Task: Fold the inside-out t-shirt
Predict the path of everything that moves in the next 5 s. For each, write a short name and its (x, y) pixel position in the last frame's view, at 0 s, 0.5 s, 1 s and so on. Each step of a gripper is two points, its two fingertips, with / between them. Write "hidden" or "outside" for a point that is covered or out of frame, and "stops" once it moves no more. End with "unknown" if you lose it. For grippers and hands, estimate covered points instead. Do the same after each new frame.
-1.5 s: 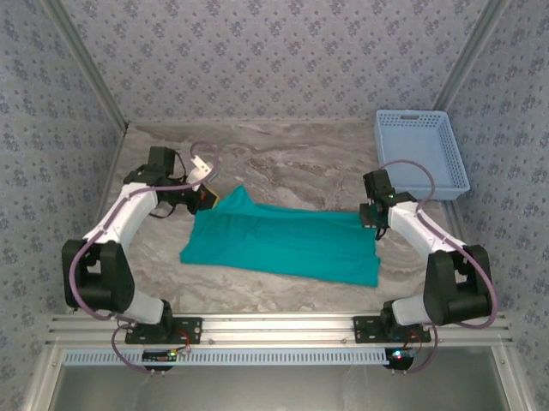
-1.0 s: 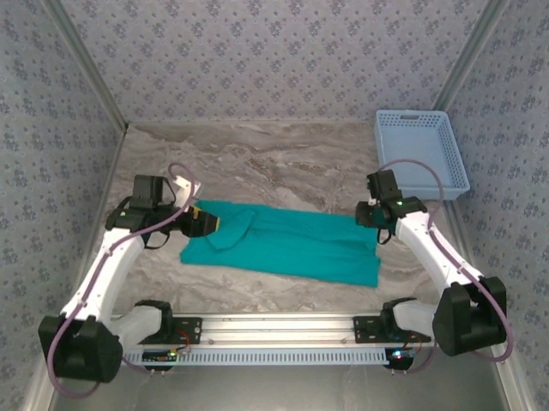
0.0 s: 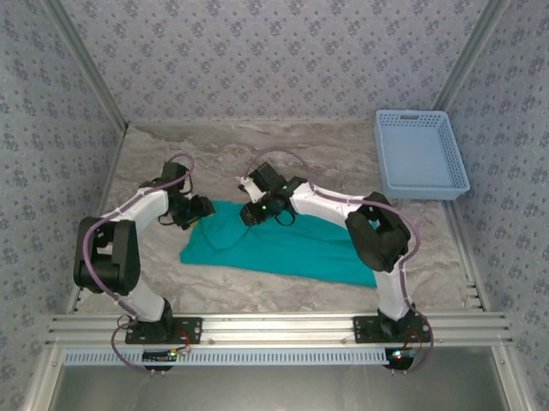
teal t-shirt: (280, 241) (280, 241) (280, 241) (280, 241) (280, 241) (278, 244) (278, 245) (277, 247) (274, 247) (267, 251) (267, 250)
robot's left gripper: (198, 222)/(211, 214) (195, 224)/(209, 215) (199, 250)/(209, 241) (212, 248)/(216, 245) (208, 245)/(208, 244) (193, 259)/(202, 251) (223, 221)/(233, 217) (222, 233)/(231, 230) (217, 235)/(227, 231) (210, 241)/(220, 235) (212, 237)/(222, 234)
robot's right gripper: (245, 219)/(252, 215) (245, 233)/(245, 233) (253, 246)/(254, 246) (253, 243)/(254, 243) (252, 240)/(254, 240) (259, 246)/(270, 246) (349, 232)/(362, 237) (363, 241)/(371, 245) (372, 224)/(372, 224) (370, 238)/(375, 240) (339, 242)/(340, 242)

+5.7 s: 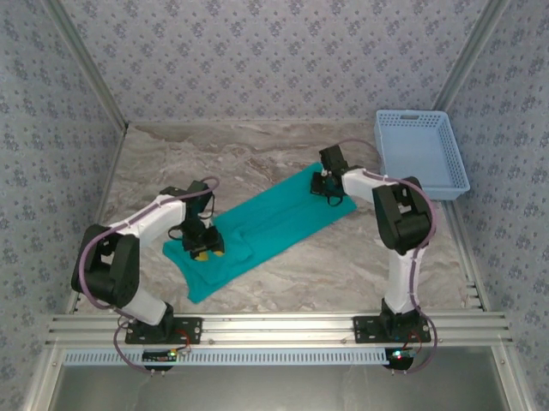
teal t-shirt: (258, 230) (256, 229) (264, 233) (283, 231) (292, 229) (292, 229) (292, 229) (291, 231) (289, 233) (289, 240) (284, 259)
robot's left gripper: (208, 259)/(220, 255) (219, 240)/(231, 241) (224, 268)/(236, 268) (281, 272)/(292, 271) (296, 247)/(308, 248) (276, 259)/(279, 275) (274, 285)/(268, 304) (272, 295)/(262, 313) (270, 307)/(267, 311) (270, 306)/(270, 306) (261, 288)/(260, 288)
robot's right gripper: (317, 188)/(319, 189) (327, 187)/(336, 190) (324, 186)/(326, 186) (299, 164)/(303, 165) (300, 154)/(308, 156) (324, 195)/(337, 188) (332, 298)/(321, 271) (334, 303)/(318, 280) (326, 296)/(323, 292) (326, 302)/(326, 302) (311, 289)/(311, 288)

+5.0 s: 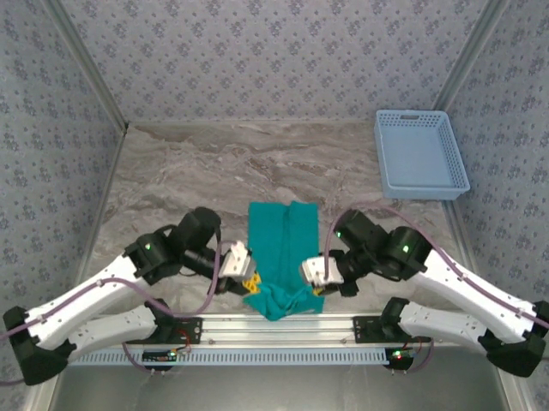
teal t-shirt: (284, 259) (282, 256) (283, 250) (284, 247) (284, 243) (284, 239) (283, 232) stops
robot's left gripper: (261, 289)/(261, 290) (259, 242)/(259, 242) (260, 225)/(260, 225) (261, 224)/(261, 224) (259, 208)/(259, 208) (261, 199)/(261, 199) (258, 192)/(258, 193) (238, 187)/(249, 188) (258, 219)/(270, 219) (253, 241)/(264, 239) (259, 240)/(259, 240)
robot's right gripper: (312, 290)/(311, 290) (309, 247)/(309, 247) (310, 234)/(310, 234) (311, 227)/(311, 227) (312, 209)/(312, 209) (310, 202)/(310, 202) (309, 196)/(309, 195) (305, 190)/(326, 178) (321, 187)/(338, 187) (304, 234)/(323, 234) (311, 237)/(316, 238)

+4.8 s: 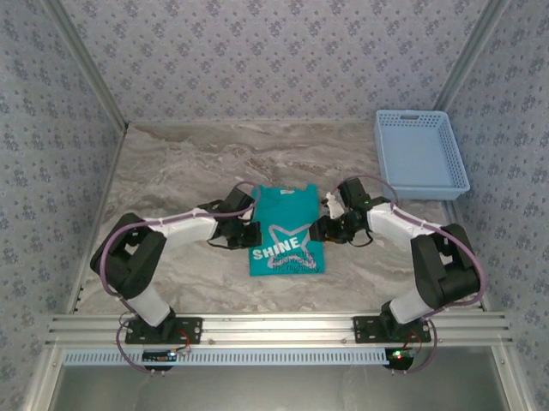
teal t-shirt: (286, 231) (279, 235) (274, 240) (275, 240) (275, 240) (275, 240) (275, 238) (274, 195) (274, 219) (276, 254) (277, 255)
robot's left gripper: (258, 244)/(260, 243) (253, 242)/(253, 242) (234, 259)/(242, 256) (233, 218)/(246, 212) (234, 219)/(247, 213) (236, 218)/(245, 213) (247, 211)/(250, 210) (252, 164)/(252, 164) (258, 227)/(260, 233) (250, 251)/(258, 282) (252, 236)/(263, 255)
robot's right gripper: (310, 238)/(320, 239) (311, 234)/(321, 236) (306, 245)/(320, 245) (304, 204)/(318, 205) (294, 199)/(307, 201) (287, 201)/(295, 203) (289, 205)/(292, 206) (287, 169)/(288, 169) (281, 223)/(284, 215) (301, 261)/(305, 235) (310, 238)/(320, 222)

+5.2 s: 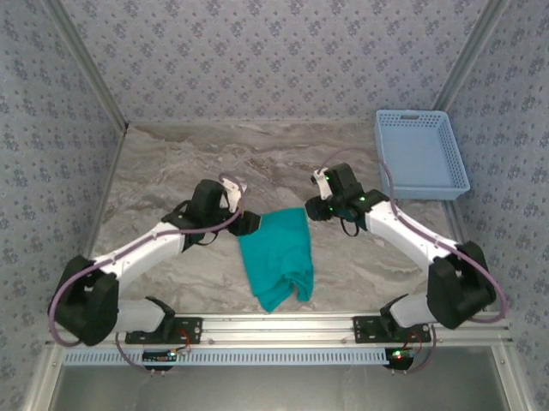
teal t-shirt: (277, 255) (277, 257) (273, 241) (271, 231) (272, 230) (274, 228) (274, 228) (274, 228) (272, 228) (276, 242) (277, 261)
robot's left gripper: (245, 214)/(259, 220) (245, 227)/(257, 226) (243, 198)/(257, 199) (253, 247)/(267, 249) (247, 264)/(259, 266) (241, 266)/(257, 273) (249, 239)/(260, 271) (250, 247)/(248, 277) (253, 249)/(251, 272) (250, 270)/(250, 272) (253, 280)/(252, 282)
robot's right gripper: (310, 209)/(321, 204) (294, 226)/(301, 224) (294, 198)/(309, 197) (300, 245)/(312, 245) (304, 256)/(308, 256) (306, 242)/(320, 241) (304, 233)/(319, 218) (311, 268)/(305, 243) (302, 263)/(296, 245) (305, 269)/(305, 268) (309, 269)/(308, 269)

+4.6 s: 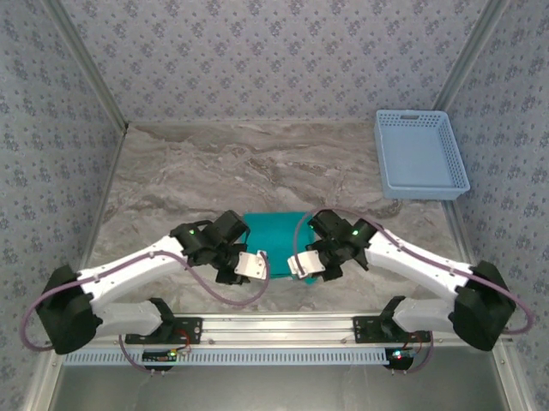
teal t-shirt: (277, 246) (277, 265) (280, 260) (284, 255) stops
robot's left gripper: (252, 275)/(252, 277) (251, 272)/(250, 274) (256, 253)/(255, 255) (253, 242)/(254, 246) (250, 190)/(257, 200) (266, 239)/(274, 245) (257, 244)/(266, 251) (254, 243)/(265, 251) (211, 187)/(241, 198) (164, 222)/(195, 226) (161, 202)/(190, 202)
robot's right gripper: (309, 272)/(309, 272) (307, 264)/(307, 264) (308, 246)/(308, 246) (309, 237)/(309, 235) (308, 219)/(326, 200) (321, 205)/(338, 206) (300, 230)/(308, 232) (301, 227)/(312, 229) (329, 183)/(359, 186) (361, 200)/(391, 201) (360, 204)/(389, 203)

